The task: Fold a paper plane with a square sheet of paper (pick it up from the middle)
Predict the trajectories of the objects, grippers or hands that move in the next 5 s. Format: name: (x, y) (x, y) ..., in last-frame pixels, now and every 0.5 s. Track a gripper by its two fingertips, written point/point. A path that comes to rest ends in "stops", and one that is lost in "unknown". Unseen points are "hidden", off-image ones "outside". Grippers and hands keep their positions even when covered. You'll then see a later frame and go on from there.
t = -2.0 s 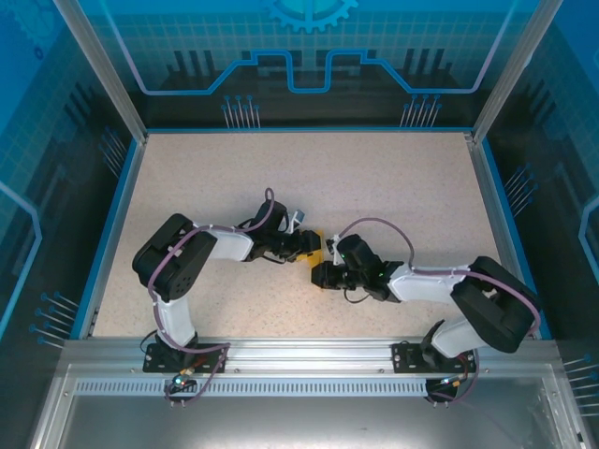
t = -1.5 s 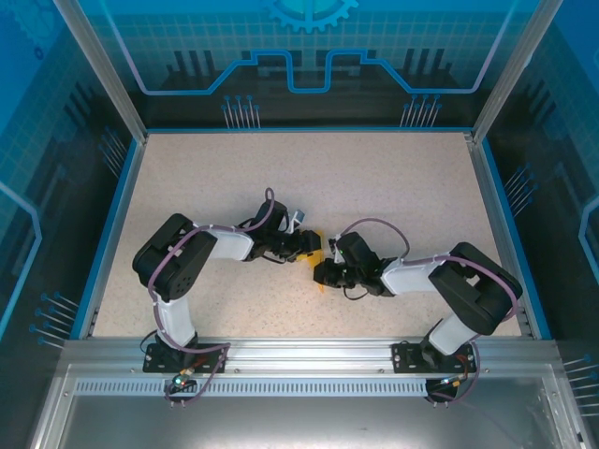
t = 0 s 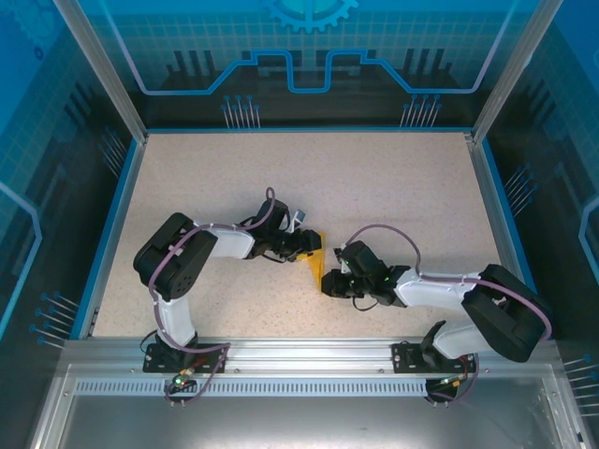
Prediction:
robot's left gripper: (312, 254)/(323, 249) (312, 254)/(323, 249) (312, 254)/(323, 249) (312, 254)/(323, 249) (312, 254)/(323, 249) (312, 255)/(323, 249) (312, 254)/(324, 249) (305, 257)/(311, 254) (309, 254)/(315, 252) (314, 248)/(319, 246) (312, 243)/(318, 241)
robot's right gripper: (322, 286)/(324, 286) (308, 281)/(311, 281) (316, 288)/(318, 289) (321, 293)/(324, 294) (309, 270)/(312, 271) (316, 278)/(318, 279) stops

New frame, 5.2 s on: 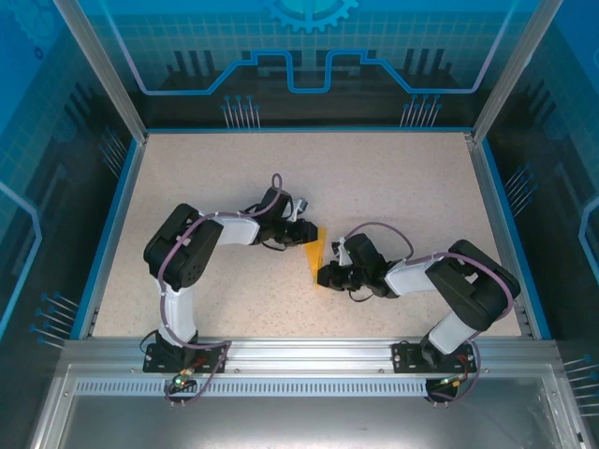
orange folded paper: (314, 250) (313, 246) (313, 246) (316, 251) (320, 255) (324, 260) stops
robot's left gripper: (311, 239)/(317, 237) (310, 236)/(315, 234) (310, 236)/(315, 234) (310, 238)/(317, 236) (310, 221)/(321, 218) (316, 248)/(326, 247) (316, 249)/(325, 248) (307, 240)/(316, 238) (300, 233)/(310, 231) (321, 244)/(330, 245) (320, 254)/(330, 254)
robot's right gripper: (317, 280)/(318, 280) (325, 280)/(327, 280) (302, 262)/(305, 263) (308, 266)/(310, 267) (318, 278)/(319, 278) (325, 282)/(326, 282) stops

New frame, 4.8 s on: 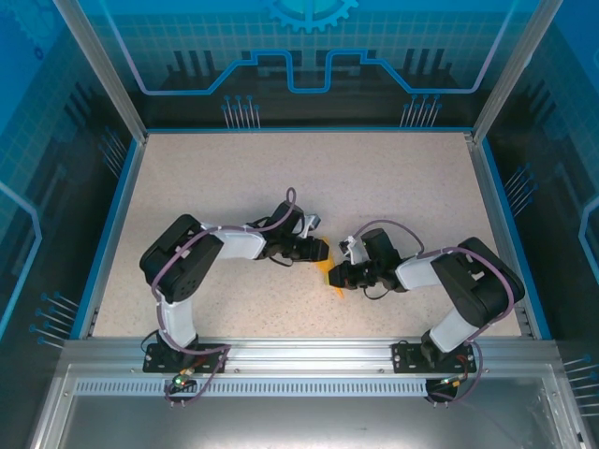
robot's right gripper: (326, 281)/(327, 281) (329, 272)/(330, 272) (326, 278)/(328, 278) (337, 295)/(339, 295) (333, 278)/(336, 278) (328, 293)/(330, 293) (336, 303)/(339, 303) (334, 288)/(337, 288) (329, 286)/(330, 286) stops

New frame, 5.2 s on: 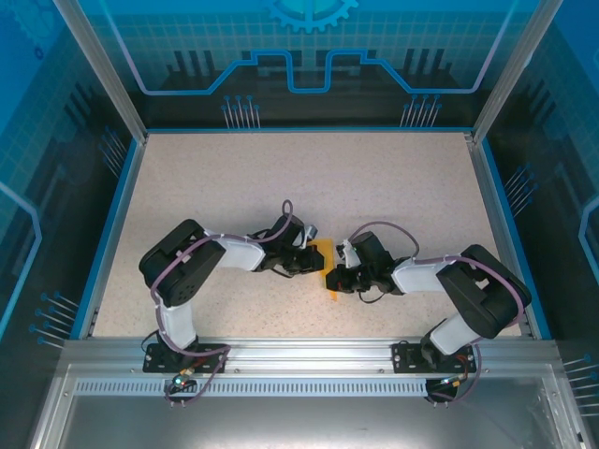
robot's left gripper: (323, 268)/(324, 267) (319, 260)/(320, 260) (309, 246)/(311, 245) (301, 241)/(304, 240) (310, 242)/(316, 241) (322, 260)/(326, 260) (322, 259)/(327, 259) (322, 258)/(327, 258) (311, 240)/(328, 240) (310, 250)/(333, 249) (308, 256)/(328, 257)
robot's right gripper: (325, 285)/(326, 285) (326, 285)/(326, 285) (327, 286)/(328, 286) (327, 287)/(328, 287) (326, 286)/(327, 286) (325, 286)/(327, 286) (331, 296)/(334, 296) (347, 293)/(359, 293) (357, 265)/(385, 272) (359, 256)/(385, 266) (358, 258)/(384, 268)

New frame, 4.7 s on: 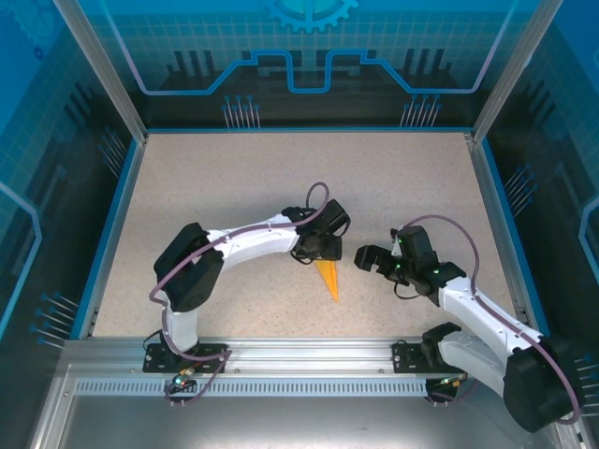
orange folded paper: (325, 262) (325, 262) (323, 263) (322, 265) (322, 265) (322, 265) (320, 262) (321, 244) (322, 242) (321, 241) (318, 235)
robot's left gripper: (311, 253)/(333, 253) (308, 258)/(324, 258) (305, 262)/(309, 262) (306, 262)/(308, 262) (305, 263)/(307, 263) (304, 264)/(307, 264) (301, 262)/(308, 262) (280, 254)/(292, 253) (261, 255)/(272, 252) stops
robot's right gripper: (359, 257)/(385, 267) (354, 260)/(380, 270) (337, 270)/(359, 273) (325, 268)/(341, 270) (318, 272)/(332, 273) (318, 274)/(328, 274) (321, 272)/(323, 272) (323, 249)/(326, 249) (323, 252)/(328, 251) (322, 251)/(327, 251) (316, 242)/(321, 242)

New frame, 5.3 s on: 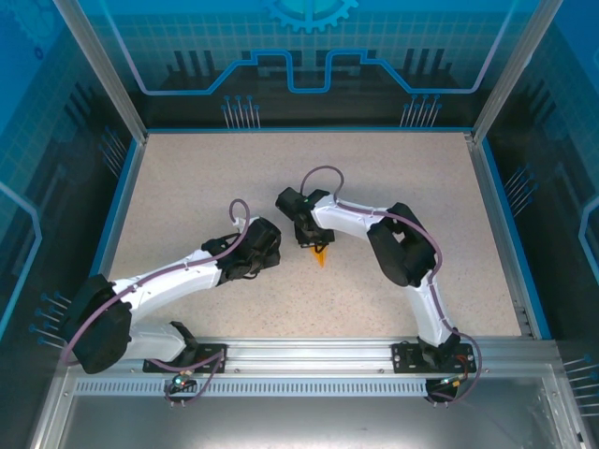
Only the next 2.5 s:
robot's left gripper: (262, 254)/(272, 251) (253, 250)/(264, 248) (220, 241)/(247, 232) (180, 227)/(213, 217) (186, 214)/(218, 210) (193, 212)/(224, 210)
robot's right gripper: (315, 242)/(320, 242) (310, 228)/(323, 226) (368, 206)/(405, 206) (398, 231)/(432, 228) (385, 213)/(418, 208) (385, 212)/(416, 207)

